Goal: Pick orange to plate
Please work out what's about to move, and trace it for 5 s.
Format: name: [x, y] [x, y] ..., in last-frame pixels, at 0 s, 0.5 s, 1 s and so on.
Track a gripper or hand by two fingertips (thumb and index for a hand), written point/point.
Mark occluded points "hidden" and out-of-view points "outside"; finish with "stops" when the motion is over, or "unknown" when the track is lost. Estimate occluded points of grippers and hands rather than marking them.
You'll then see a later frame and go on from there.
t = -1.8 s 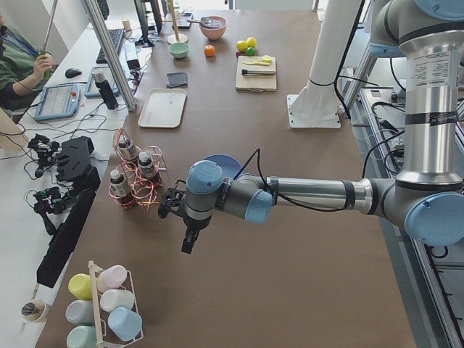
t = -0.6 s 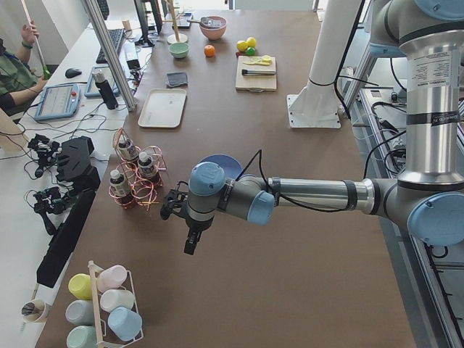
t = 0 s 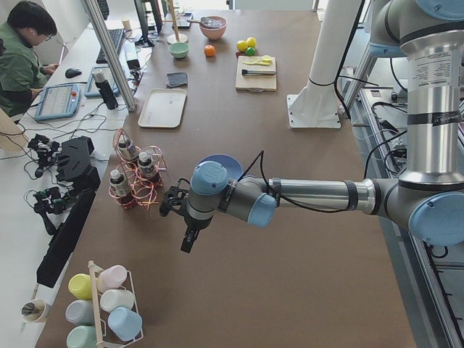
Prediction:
blue plate: [217, 175] [217, 175] [217, 175] [217, 175] [217, 175] [217, 175] [217, 175] [217, 175] [217, 175] [217, 173] [217, 165]
reacher stick with green handle: [60, 64] [47, 42] [34, 21] [32, 16] [30, 12] [33, 15] [39, 20] [45, 25] [32, 19] [23, 15] [27, 15]
human hand on the left: outside outside [22, 50]/[30, 57] [20, 46]/[28, 52] [17, 42]/[26, 48] [16, 42]/[23, 48] [15, 43]/[21, 50] stops
human hand on the right: [52, 71]/[58, 67] [42, 48]/[48, 45] [31, 25]/[38, 23] [29, 21]/[35, 20] [26, 17]/[33, 16] [27, 19]/[34, 19] [29, 24]/[37, 25] [32, 29]/[40, 30] [34, 30]/[43, 32] [35, 30]/[44, 32] [28, 27]/[35, 27]
robot's left gripper: [186, 247]/[197, 223] [186, 249]/[196, 225] [186, 248]/[197, 224] [188, 246]/[198, 222] [188, 246]/[198, 222] [196, 233]/[201, 209] [208, 215]/[211, 193] [211, 204]/[212, 184] [215, 199]/[216, 182] [216, 199]/[217, 185] [220, 190]/[220, 189]
robot's right gripper: [228, 8]/[229, 3] [228, 8]/[229, 3] [228, 7]/[229, 3] [228, 7]/[229, 3] [228, 7]/[229, 3] [227, 7]/[228, 2] [225, 9]/[226, 4] [221, 13]/[223, 8] [218, 16]/[220, 11] stops

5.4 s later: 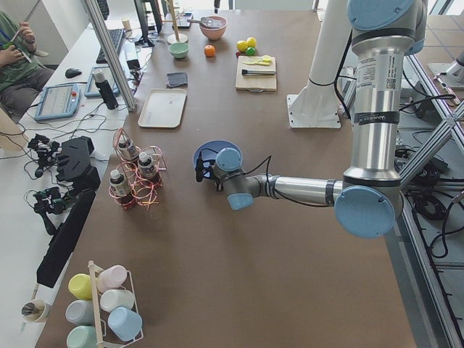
blue plate: [218, 159] [209, 133] [209, 114] [221, 102] [230, 98] [233, 99] [235, 100] stops
orange: [210, 51] [210, 51] [210, 51] [210, 51] [210, 51] [210, 51] [210, 51] [209, 50] [207, 48] [210, 51] [220, 66]
reacher stick with green handle: [30, 15] [30, 15] [30, 15] [30, 16] [26, 15] [19, 13] [11, 13] [6, 16] [23, 16] [31, 16] [30, 15]
human hand on the left: [14, 46]/[22, 54] [11, 51]/[20, 57] [11, 51]/[20, 57] [12, 49]/[20, 55] [13, 47]/[20, 53] [15, 47]/[22, 52] [15, 47]/[22, 53] [13, 50]/[20, 55] [14, 54]/[21, 60] stops
human hand on the right: [22, 25]/[28, 23] [22, 24]/[29, 23] [22, 24]/[29, 22] [23, 25]/[29, 23] [27, 26]/[33, 27] [32, 28]/[39, 32] [35, 29]/[41, 36] [30, 28]/[38, 33] [27, 26]/[33, 28] [23, 25]/[30, 25] [22, 25]/[28, 25]
robot's left gripper: [218, 183]/[218, 183] [210, 155]/[210, 155] [214, 133]/[214, 133] [228, 116]/[228, 115] [235, 113]/[235, 112] [236, 113]/[236, 113] [241, 114]/[240, 113] [240, 118]/[238, 108] [234, 117]/[232, 103] [207, 127]/[210, 113] [183, 141]/[190, 127]
robot's right gripper: [217, 16]/[219, 12] [211, 23]/[214, 18] [210, 35]/[212, 29] [207, 45]/[208, 38] [207, 50]/[208, 43] [208, 54]/[209, 47] [209, 56]/[210, 48] [209, 56]/[210, 49] [206, 54]/[206, 48] [211, 56]/[212, 51] [220, 76]/[222, 70]

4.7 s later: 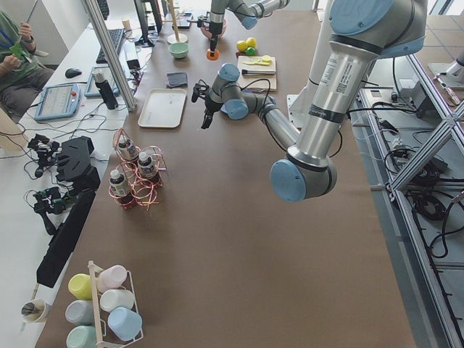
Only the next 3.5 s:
orange: [212, 54] [224, 73] [232, 87] [233, 93] [234, 99] stops
reacher stick with green handle: [30, 16] [30, 15] [28, 15] [22, 15] [16, 15] [20, 15] [24, 16] [35, 18]
human hand on the left: [14, 56]/[20, 62] [17, 52]/[24, 58] [19, 50]/[26, 55] [18, 50]/[25, 55] [16, 49]/[24, 55] [16, 46]/[24, 52] stops
robot's left gripper: [197, 131]/[201, 117] [180, 146]/[186, 132] [176, 160]/[183, 146] [176, 165]/[182, 150] [176, 174]/[183, 158] [181, 203]/[189, 184] [181, 234]/[194, 213] [185, 250]/[196, 225]
robot's right gripper: [213, 63]/[215, 58] [225, 82]/[226, 76] [234, 98]/[235, 92] [234, 104]/[235, 96] [230, 96]/[232, 89] [221, 63]/[223, 55] [216, 25]/[216, 18] [225, 12]/[225, 6]

